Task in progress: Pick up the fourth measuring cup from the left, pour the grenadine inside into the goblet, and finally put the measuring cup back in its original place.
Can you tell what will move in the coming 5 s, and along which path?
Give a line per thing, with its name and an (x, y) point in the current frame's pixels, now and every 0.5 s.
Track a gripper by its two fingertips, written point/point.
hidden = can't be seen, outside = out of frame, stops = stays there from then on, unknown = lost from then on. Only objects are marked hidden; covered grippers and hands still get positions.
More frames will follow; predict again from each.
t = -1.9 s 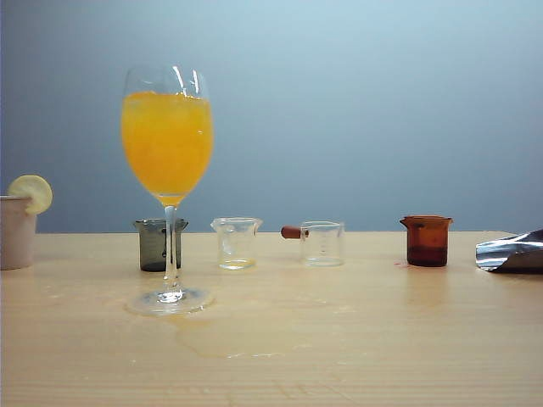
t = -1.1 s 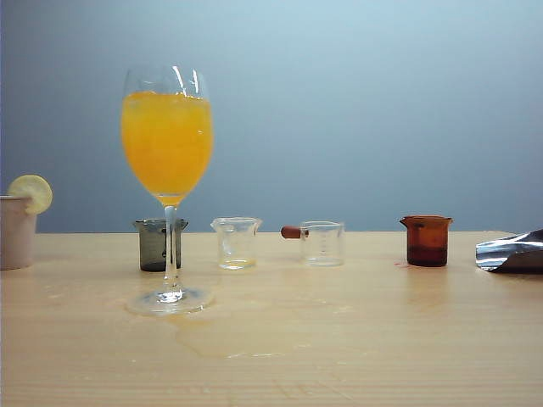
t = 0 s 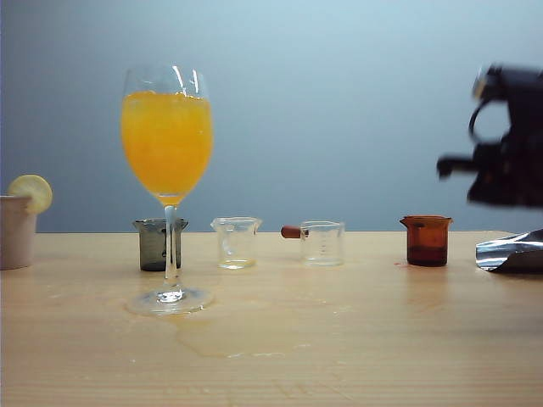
amber glass measuring cup: (427, 241) (427, 241) (427, 241) (427, 241) (427, 241) (425, 235) (404, 179) (353, 125) (292, 87) (232, 50) (225, 46)
robot's left gripper: outside outside outside outside outside outside outside outside (105, 2)/(105, 2) (112, 30)/(112, 30) (111, 38)/(111, 38)
robot's right gripper: (467, 201)/(470, 201) (417, 231)/(463, 232) (399, 251)/(459, 250) (395, 247)/(454, 244) (392, 251)/(446, 248) (403, 250)/(435, 248) (380, 188)/(411, 188) (325, 113)/(354, 116) (244, 68)/(273, 69) (211, 74)/(238, 66) (207, 76)/(230, 60)

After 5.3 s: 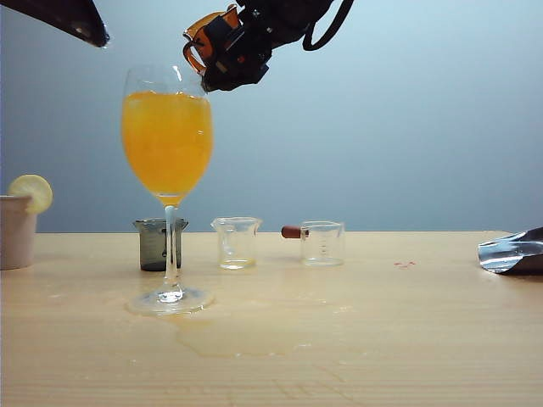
amber glass measuring cup: (221, 44) (213, 41) (211, 38) (205, 33) (197, 26) (189, 18) (179, 13) (183, 11) (187, 9) stops
robot's left gripper: (110, 40)/(110, 40) (106, 43)/(106, 43) (102, 46)/(102, 46) (101, 46)/(101, 46) (101, 46)/(101, 46) (100, 48)/(100, 48) (94, 54)/(94, 54) (93, 54)/(93, 54) (91, 46)/(91, 46) (62, 49)/(62, 49) (72, 23)/(72, 23)
robot's right gripper: (209, 78)/(229, 58) (207, 80)/(221, 52) (202, 78)/(213, 47) (208, 73)/(217, 40) (201, 64)/(210, 29) (191, 55)/(199, 17) (187, 50)/(192, 11) (189, 46)/(193, 6) (198, 47)/(201, 7) stops

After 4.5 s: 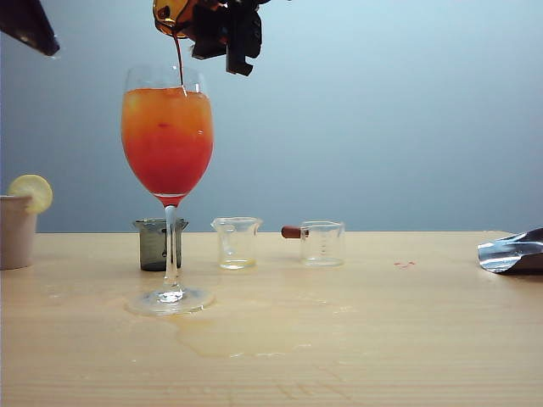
amber glass measuring cup: (188, 9) (186, 9) (182, 8) (176, 6) (174, 6) (174, 6) (170, 4) (165, 3) (168, 2) (239, 5) (331, 45)
robot's left gripper: (60, 50)/(60, 50) (73, 23)/(73, 23) (68, 28)/(68, 28) (66, 31)/(66, 31) (70, 26)/(70, 26) (55, 18)/(55, 18) (60, 12)/(60, 12) (51, 24)/(51, 24) (50, 25)/(50, 25) (54, 19)/(54, 19) outside
robot's right gripper: (198, 47)/(201, 7) (196, 46)/(198, 6) (197, 47)/(196, 5) (190, 42)/outside (188, 41)/outside (192, 41)/outside (187, 39)/outside (179, 29)/outside (177, 25)/outside (213, 17)/outside (309, 65)/(340, 69)

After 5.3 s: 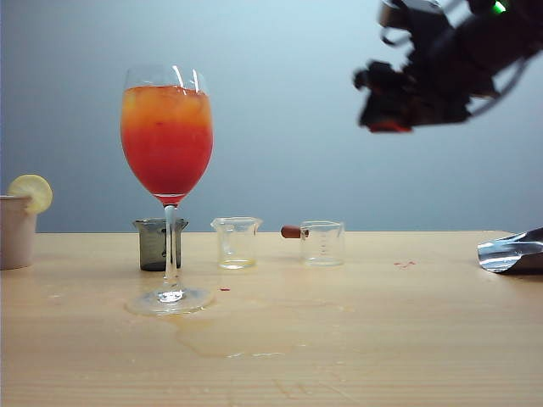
amber glass measuring cup: (391, 106) (406, 178) (396, 217) (392, 237) (387, 239) stops
robot's left gripper: outside outside outside outside outside outside outside outside outside (4, 49)/(4, 49) (19, 146)/(19, 146)
robot's right gripper: (359, 118)/(390, 120) (387, 195)/(418, 195) (370, 219)/(398, 219) (370, 246)/(398, 245) (363, 249)/(404, 248) (360, 242)/(411, 242) (384, 230)/(427, 233) (418, 112)/(421, 113) (489, 8)/(492, 10) outside outside

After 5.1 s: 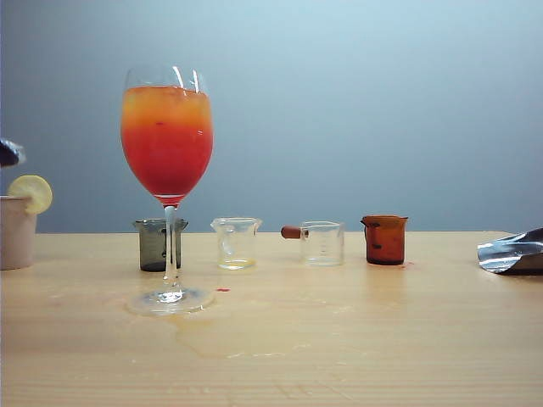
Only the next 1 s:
robot's left gripper: (19, 150)/(19, 150) (8, 160)/(8, 160) outside

